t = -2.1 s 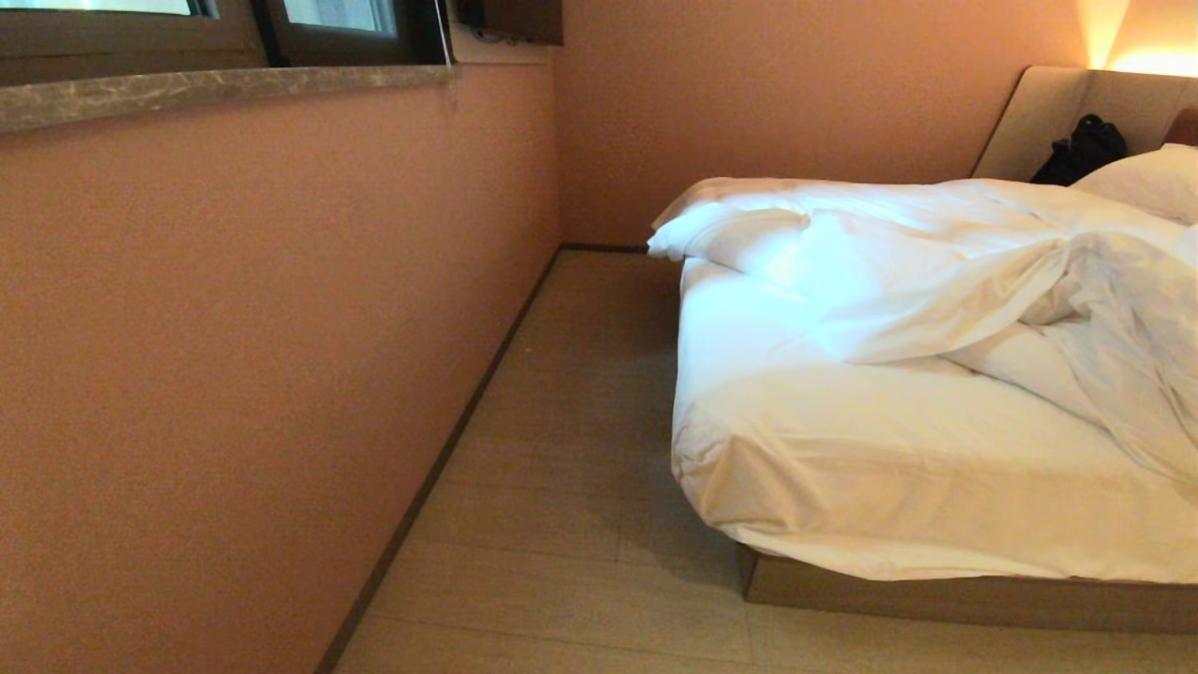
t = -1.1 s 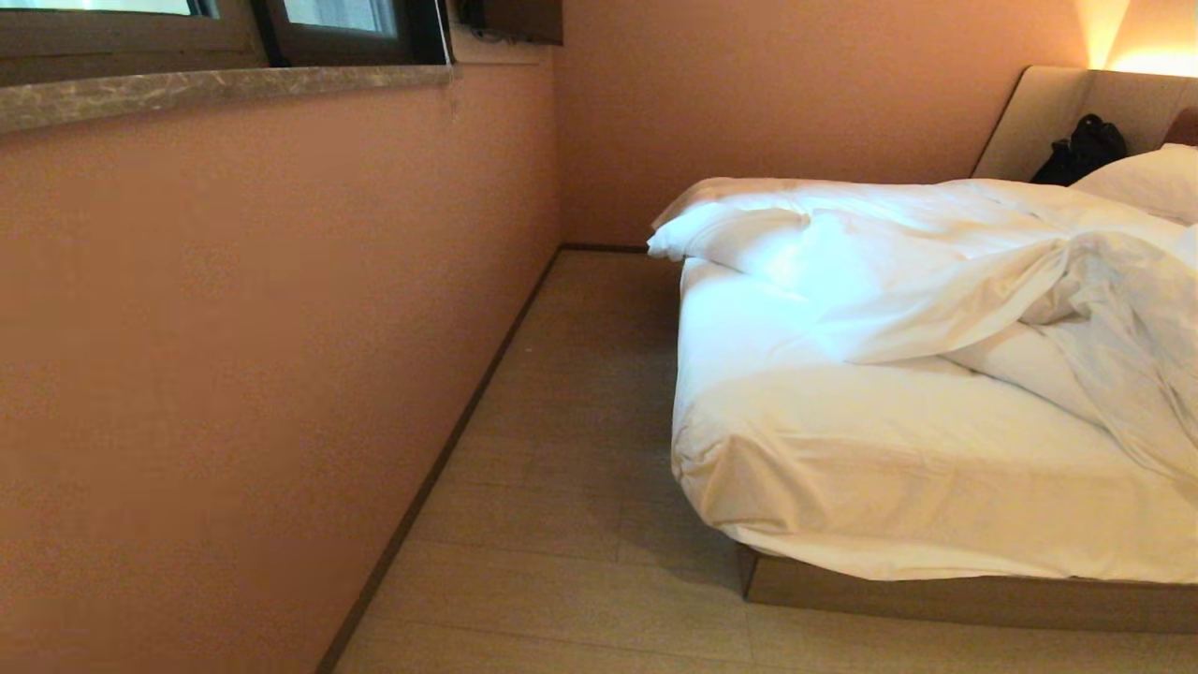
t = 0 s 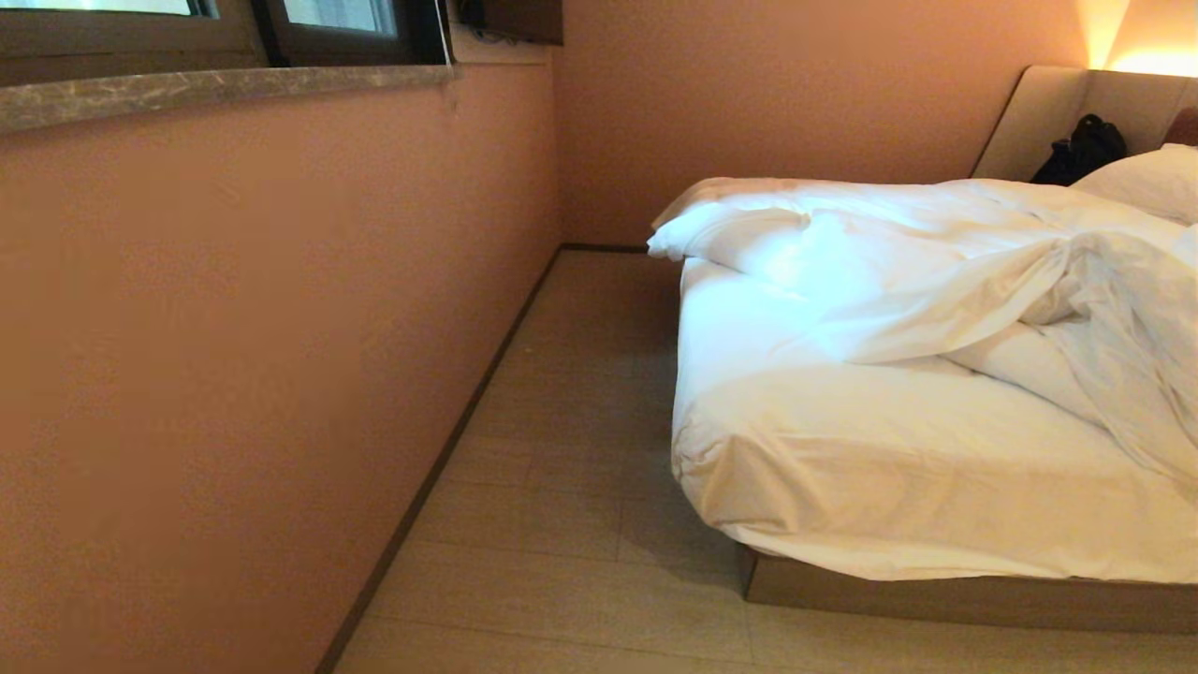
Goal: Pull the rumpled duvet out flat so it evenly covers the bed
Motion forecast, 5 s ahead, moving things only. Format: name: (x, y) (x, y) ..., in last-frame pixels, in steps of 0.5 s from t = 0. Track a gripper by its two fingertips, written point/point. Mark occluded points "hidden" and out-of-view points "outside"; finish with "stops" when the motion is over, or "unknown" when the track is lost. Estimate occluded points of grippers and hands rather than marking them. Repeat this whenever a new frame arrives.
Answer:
white duvet: (996, 277) (995, 284) (988, 300) (985, 308) (985, 309) stops

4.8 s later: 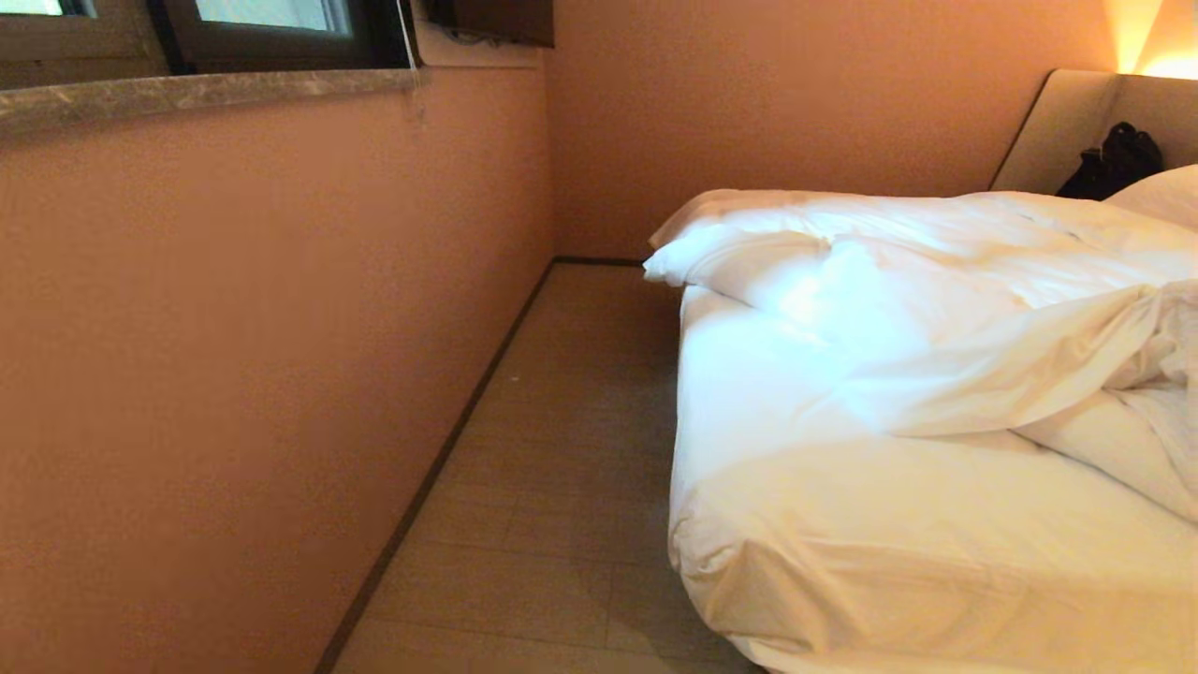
white duvet: (981, 311) (975, 323) (964, 339) (950, 355) (933, 370) (904, 381) (875, 391) (843, 397) (810, 402) (767, 398) (726, 389)

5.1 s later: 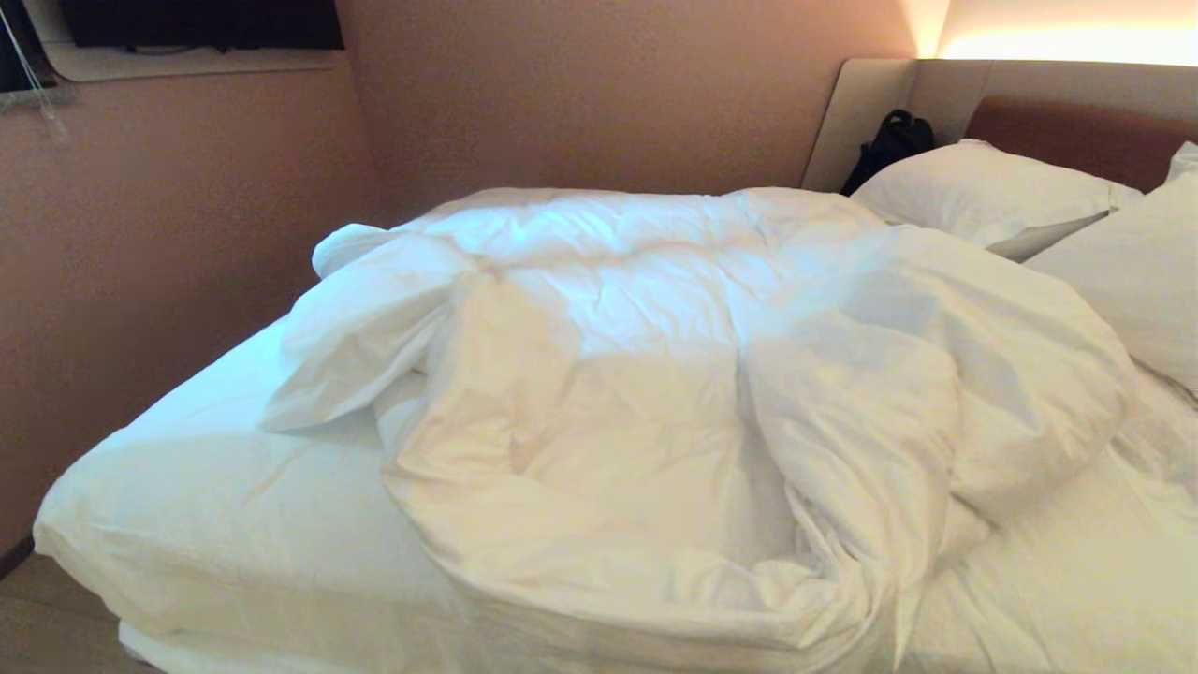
white duvet: (721, 388) (696, 387) (674, 386) (674, 385) (674, 384) (669, 370) (668, 369) (653, 368) (631, 367) stops

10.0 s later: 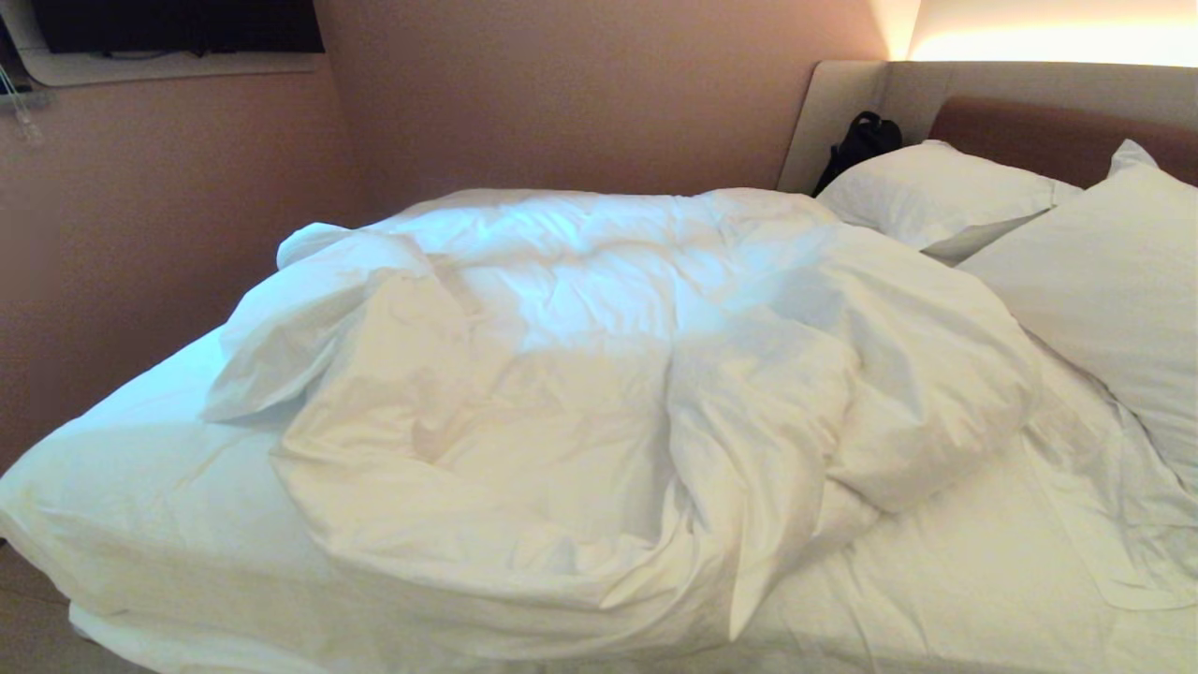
robot's right gripper: outside outside outside (1113, 569)/(1114, 569) (969, 464)/(970, 464) (881, 443)/(881, 443) (805, 429)/(806, 429) (695, 385)/(700, 384) (614, 427)/(667, 406) (575, 422)/(646, 400) (602, 404)/(678, 387)

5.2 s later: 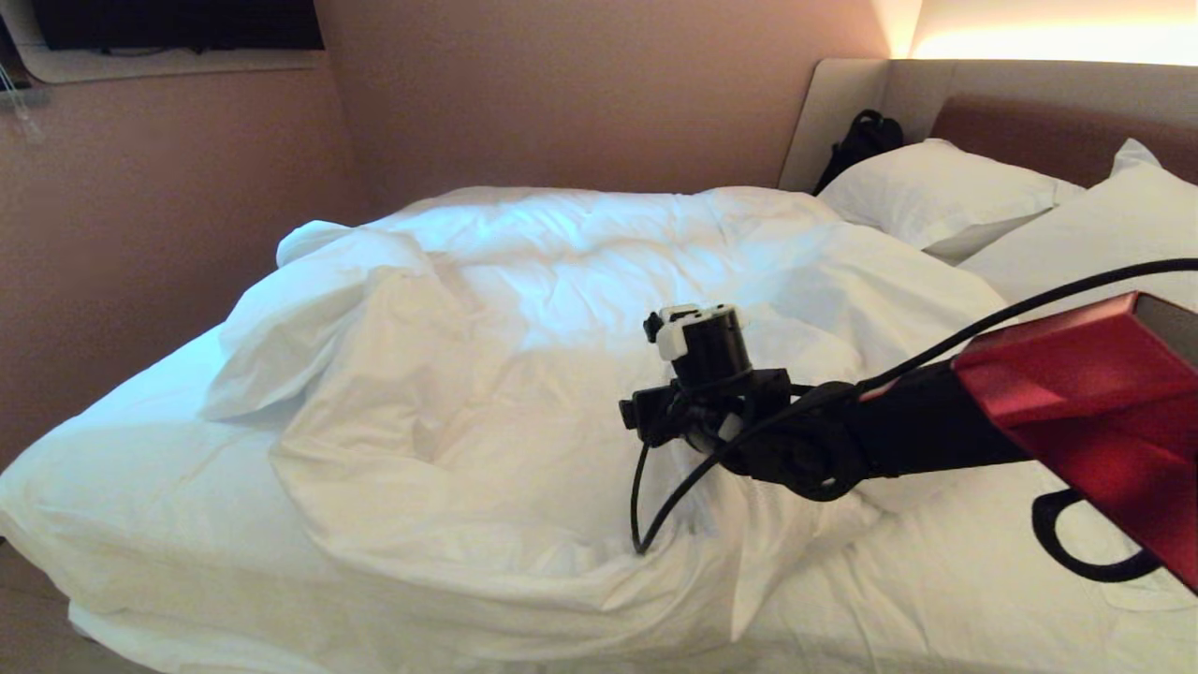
white duvet: (631, 382) (631, 382) (631, 382) (631, 382) (631, 382) (633, 382) (633, 382) (633, 382) (633, 384) (638, 393) (646, 406)
robot's right gripper: (619, 404)/(696, 388) (653, 394)/(729, 379) (697, 404)/(770, 389) (753, 413)/(791, 406) (806, 418)/(808, 418) (844, 422)/(845, 422) (868, 424)/(869, 424) (877, 420)/(879, 420) (882, 404)/(884, 404) (903, 396)/(905, 396) (952, 443)/(954, 443)

